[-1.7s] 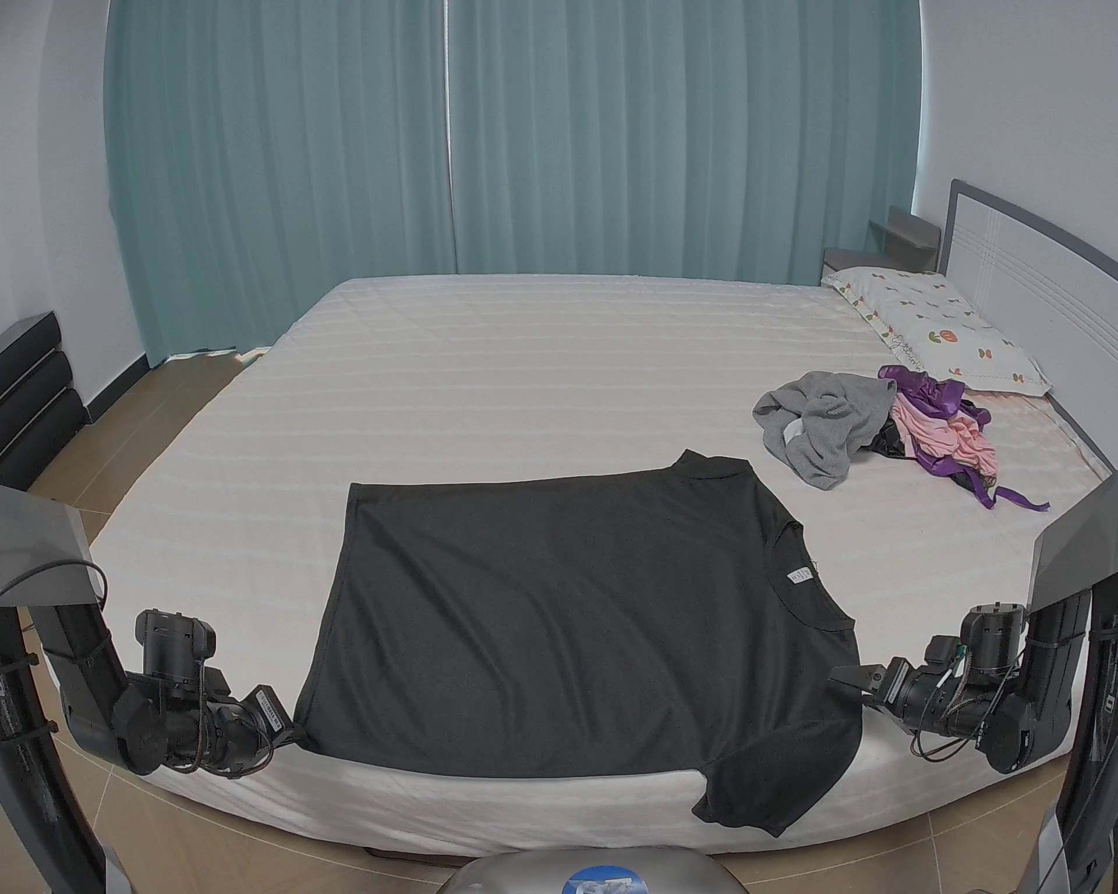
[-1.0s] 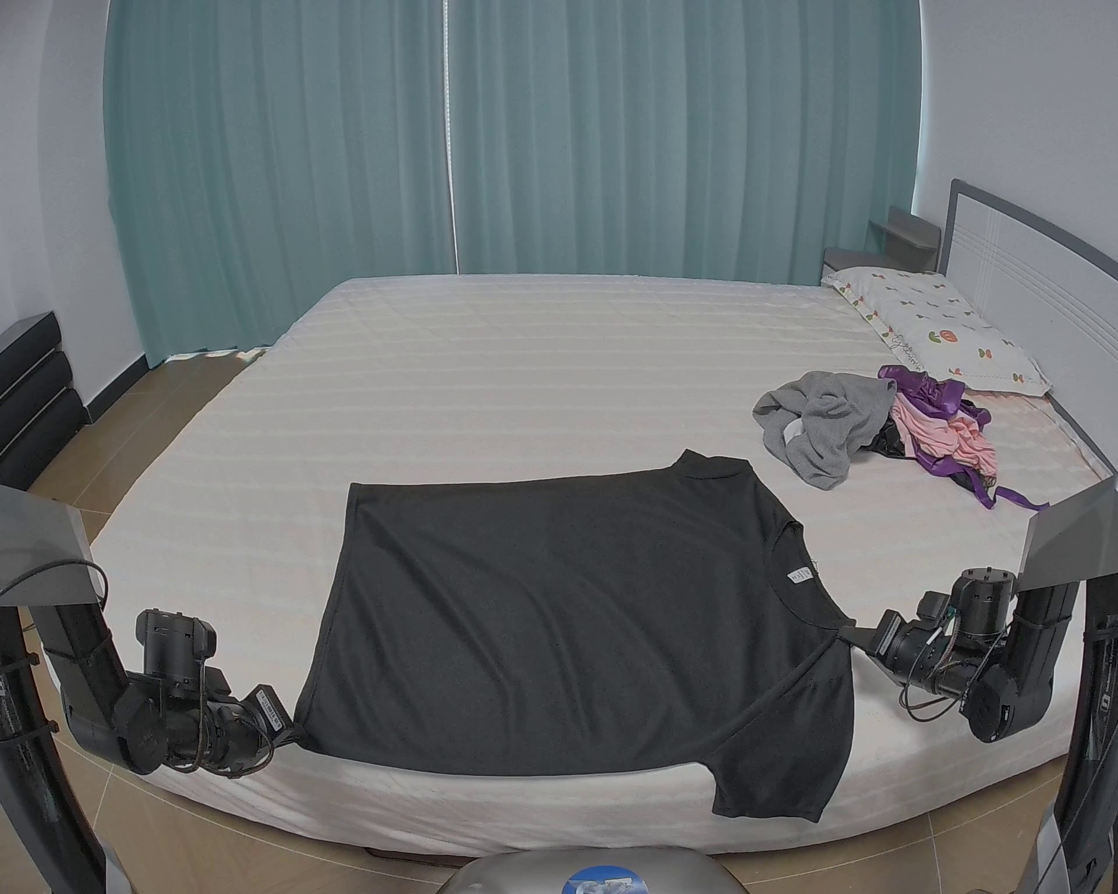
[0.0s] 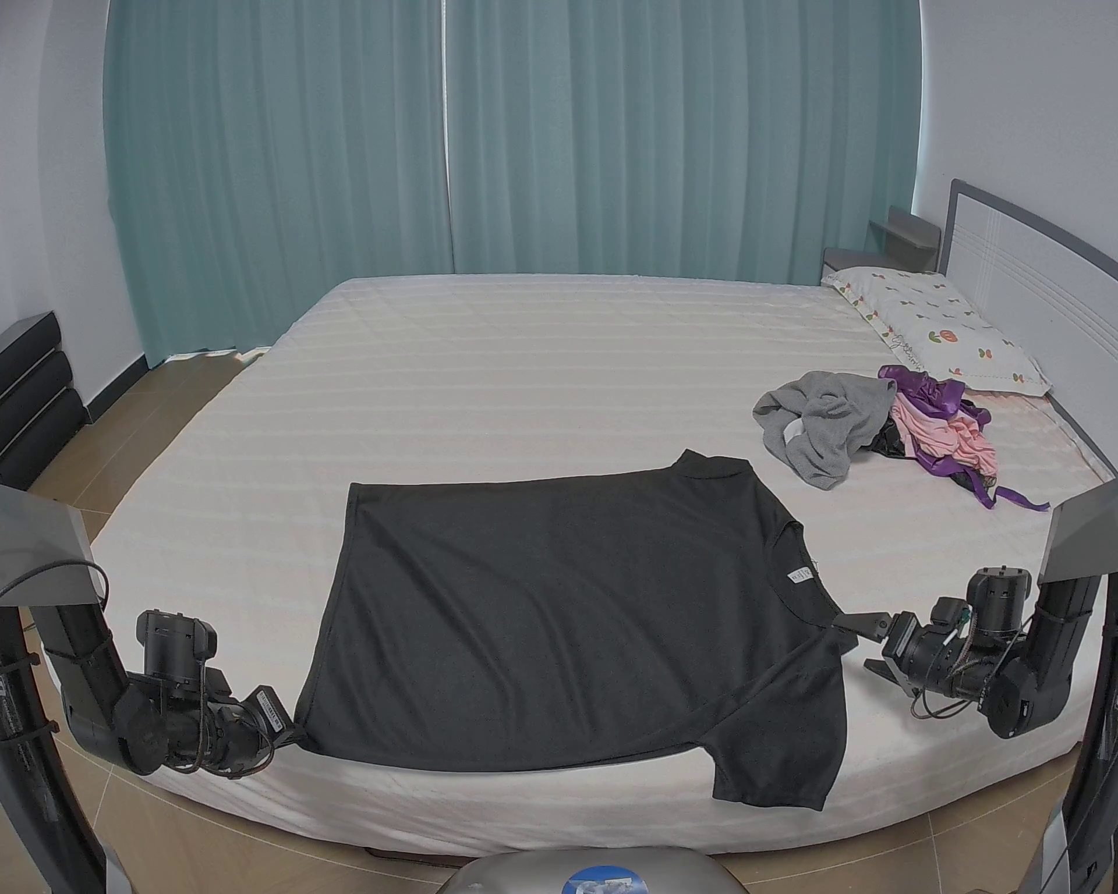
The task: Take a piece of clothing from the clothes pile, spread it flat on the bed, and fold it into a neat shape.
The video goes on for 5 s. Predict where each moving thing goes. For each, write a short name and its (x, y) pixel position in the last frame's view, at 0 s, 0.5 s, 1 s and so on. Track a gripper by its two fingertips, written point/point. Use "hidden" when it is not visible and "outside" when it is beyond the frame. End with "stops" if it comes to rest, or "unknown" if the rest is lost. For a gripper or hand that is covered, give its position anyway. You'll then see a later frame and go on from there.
black T-shirt: (582, 623) (582, 623) (582, 623) (582, 622) (582, 622) (584, 623) (586, 626) (589, 640) (592, 658) (596, 681) (594, 697)
robot's left gripper: (300, 737)/(303, 734) (300, 737)/(303, 735) (299, 736)/(302, 734) (299, 736)/(302, 734) (299, 736)/(302, 733) (289, 728)/(292, 726) (281, 731)/(284, 729) (280, 761)/(284, 759) (279, 787)/(283, 786) (276, 820)/(281, 820) (272, 846)/(276, 847)
robot's right gripper: (839, 619)/(868, 660) (832, 690)/(864, 721) (817, 705)/(850, 731) (808, 705)/(836, 725) (835, 710)/(837, 712) (858, 723)/(860, 725) (865, 761)/(867, 762) (875, 782)/(877, 782) (883, 796)/(886, 796) (893, 816)/(896, 815) (898, 831)/(901, 830)

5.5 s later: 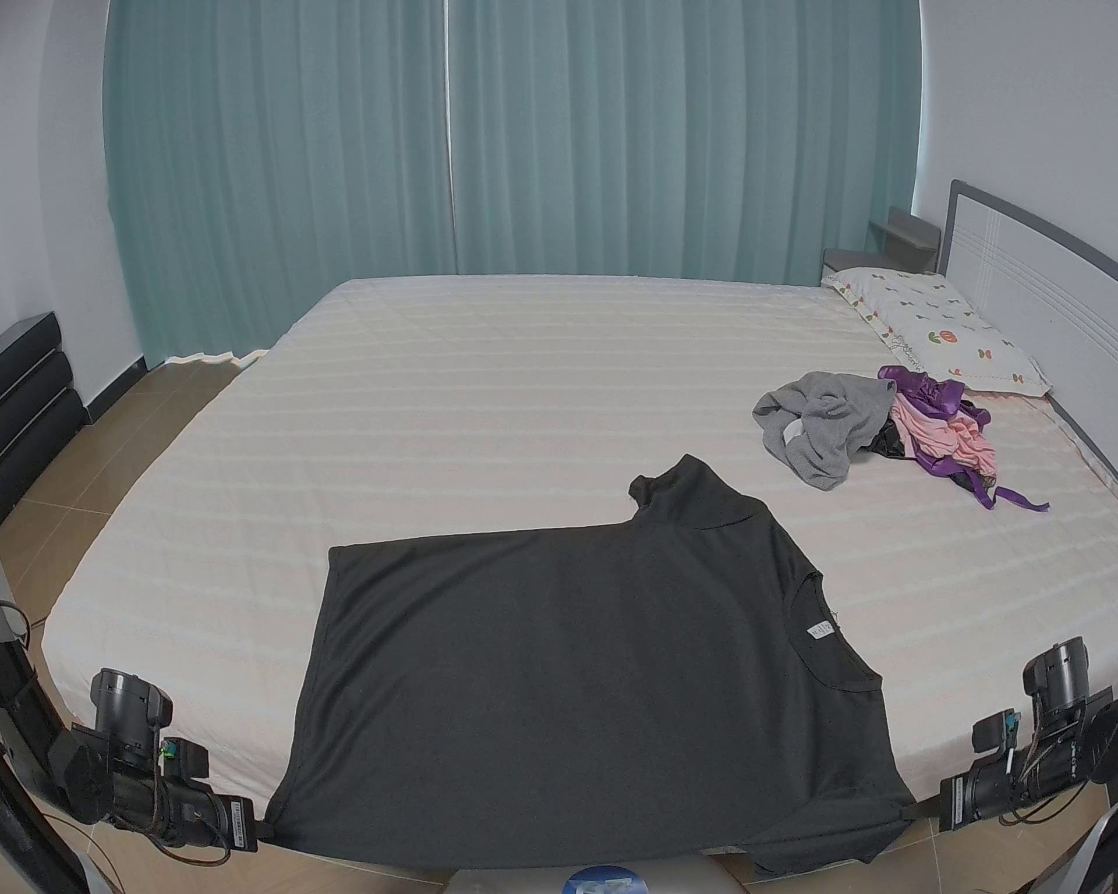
black T-shirt: (592, 695) (590, 650) (589, 644) (588, 639) stops
robot's left gripper: (266, 833)/(270, 833) (259, 716)/(262, 714) (267, 677)/(270, 675) (284, 670)/(288, 667) (299, 663)/(302, 660) (286, 662)/(290, 659) (274, 658)/(278, 655) (280, 653)/(284, 650) (291, 653)/(295, 650) (297, 658)/(309, 648) (275, 675)/(326, 627)
robot's right gripper: (905, 812)/(908, 811) (909, 715)/(912, 715) (900, 674)/(903, 675) (874, 652)/(876, 653) (849, 636)/(852, 636) (868, 644)/(872, 645) (903, 654)/(906, 655) (890, 639)/(893, 640) (859, 632)/(862, 633) (843, 636)/(846, 637) (818, 617)/(871, 642)

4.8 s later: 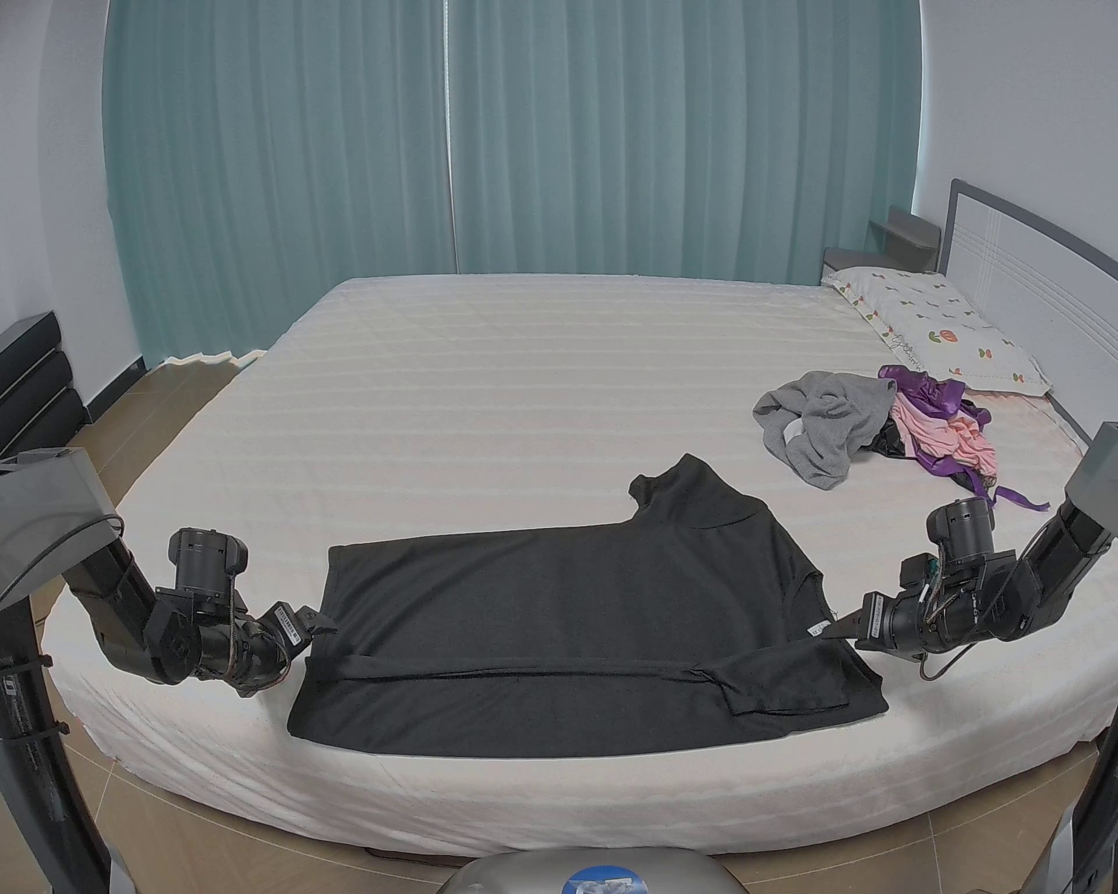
black T-shirt: (587, 634) (587, 635) (587, 637) (588, 657) (589, 672) (580, 674) (573, 661) (573, 643) (573, 631) (573, 620) (573, 620)
robot's left gripper: (280, 676)/(333, 631) (264, 668)/(310, 613) (262, 665)/(306, 607) (264, 668)/(308, 609) (267, 668)/(310, 609) (265, 674)/(309, 615) (257, 704)/(299, 642) (272, 723)/(312, 659) (283, 734)/(321, 669) stops
robot's right gripper: (825, 631)/(857, 642) (837, 619)/(886, 650) (852, 624)/(896, 663) (848, 630)/(894, 668) (847, 631)/(892, 668) (846, 634)/(892, 671) (824, 649)/(871, 678) (804, 678)/(846, 710) (766, 669)/(808, 703) (752, 675)/(795, 708) (754, 657)/(795, 691)

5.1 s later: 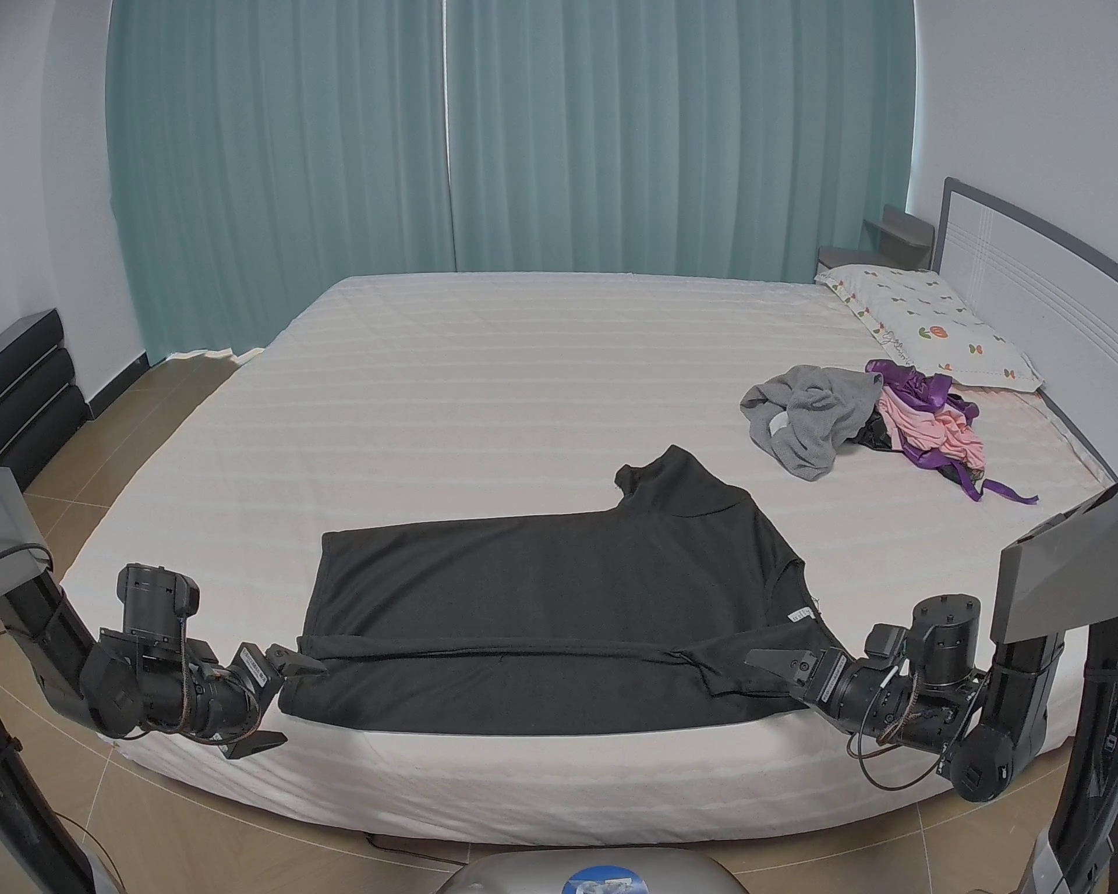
robot's right gripper: (753, 653)/(794, 688) (748, 653)/(790, 688) (747, 665)/(786, 704) (750, 648)/(785, 695) (772, 673)/(774, 676) (777, 662)/(779, 665) (783, 679)/(786, 682) (795, 636)/(829, 685) (804, 615)/(835, 662) (786, 616)/(820, 657) (811, 620)/(813, 622)

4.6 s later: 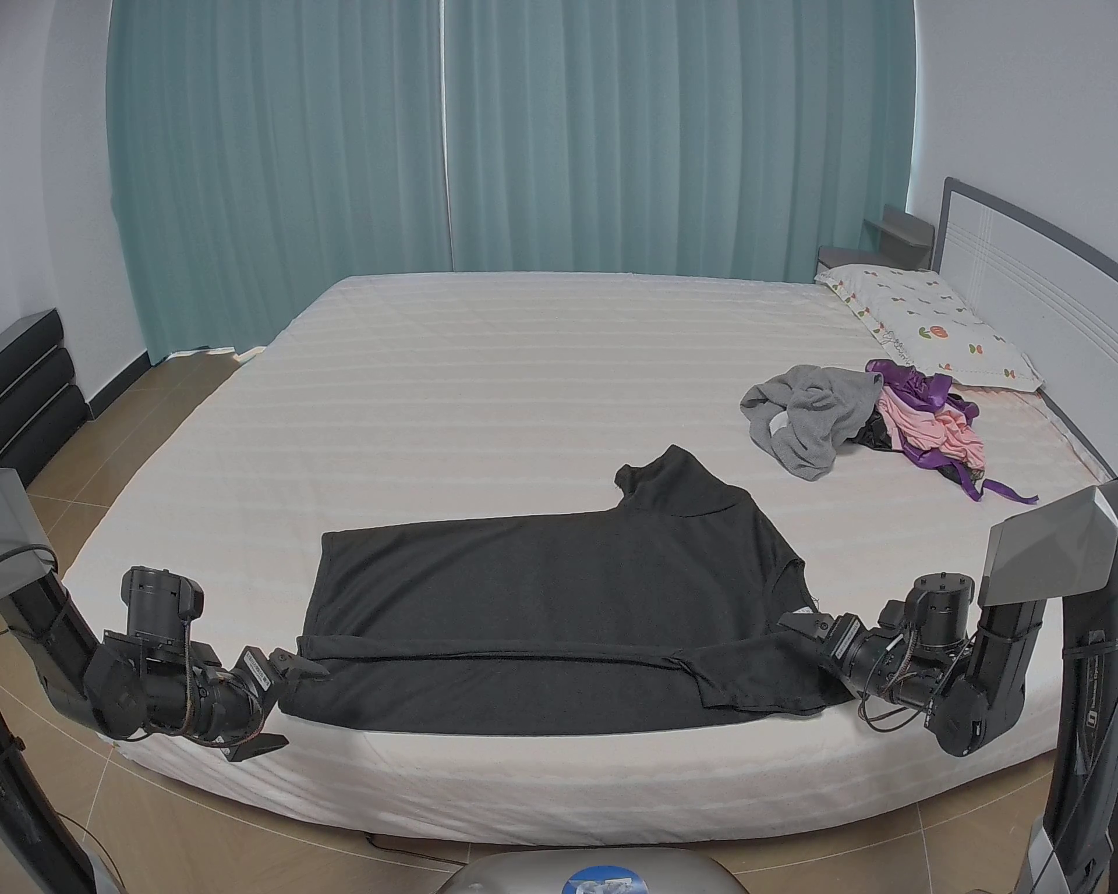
black T-shirt: (573, 620) (573, 620) (573, 620) (573, 620) (573, 620) (573, 620) (573, 620) (573, 620) (573, 620) (573, 628) (574, 652)
robot's left gripper: (287, 741)/(327, 679) (288, 742)/(329, 680) (290, 722)/(330, 659) (309, 662)/(347, 598) (317, 668)/(358, 607) (319, 636)/(321, 633) (314, 629)/(316, 625) (299, 626)/(301, 622) stops
robot's right gripper: (785, 616)/(819, 657) (813, 618)/(815, 620) (819, 611)/(821, 613) (817, 613)/(819, 616) (817, 614)/(819, 616) (817, 612)/(819, 615) (820, 596)/(822, 599) (827, 603)/(828, 605) (813, 593)/(834, 621) (830, 570)/(858, 616) (829, 572)/(857, 618)

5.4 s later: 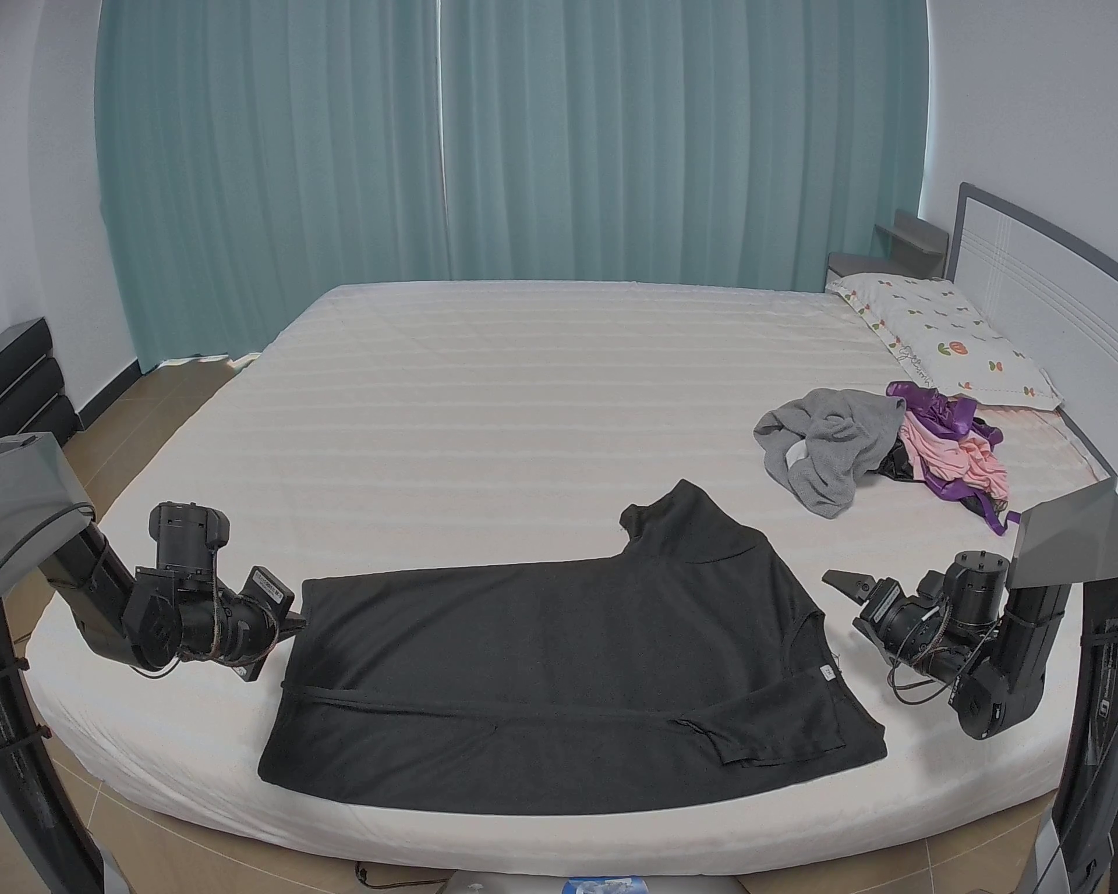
robot's left gripper: (301, 628)/(303, 623) (283, 619)/(315, 552) (296, 582)/(335, 535) (304, 591)/(346, 555) (312, 592)/(339, 568) (316, 582)/(319, 579) (311, 574)/(314, 571) (311, 576)/(313, 574) (311, 579)/(314, 577) (311, 578)/(314, 575) (307, 564)/(310, 561)
robot's right gripper: (828, 574)/(856, 619) (825, 578)/(854, 623) (818, 587)/(848, 631) (808, 593)/(839, 636) (808, 588)/(839, 631) (786, 555)/(821, 599) (749, 509)/(793, 548) (725, 505)/(771, 541) (720, 511)/(766, 545) (752, 531)/(755, 533) (763, 514)/(766, 517)

